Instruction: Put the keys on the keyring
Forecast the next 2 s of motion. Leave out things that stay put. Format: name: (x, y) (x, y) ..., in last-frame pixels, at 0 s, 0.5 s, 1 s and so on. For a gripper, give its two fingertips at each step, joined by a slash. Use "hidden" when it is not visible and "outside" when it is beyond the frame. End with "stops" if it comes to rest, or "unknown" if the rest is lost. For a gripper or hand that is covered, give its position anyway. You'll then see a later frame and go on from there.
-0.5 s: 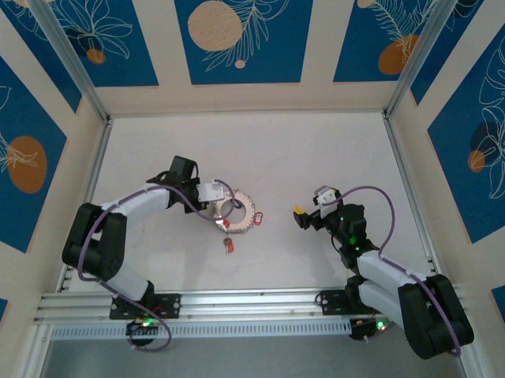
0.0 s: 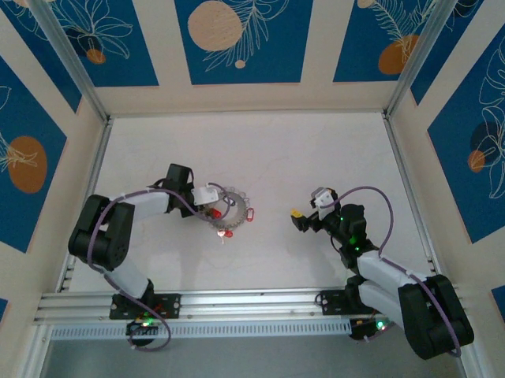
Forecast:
robot's left gripper: (201, 200)/(201, 203) (174, 173)/(193, 192) (144, 193)/(172, 196) (144, 183)/(172, 185) (155, 184)/(181, 187)
robot's right gripper: (294, 208)/(317, 191) (294, 207)/(317, 190) (303, 196)/(328, 185) (313, 182)/(337, 177) (319, 175)/(344, 174)

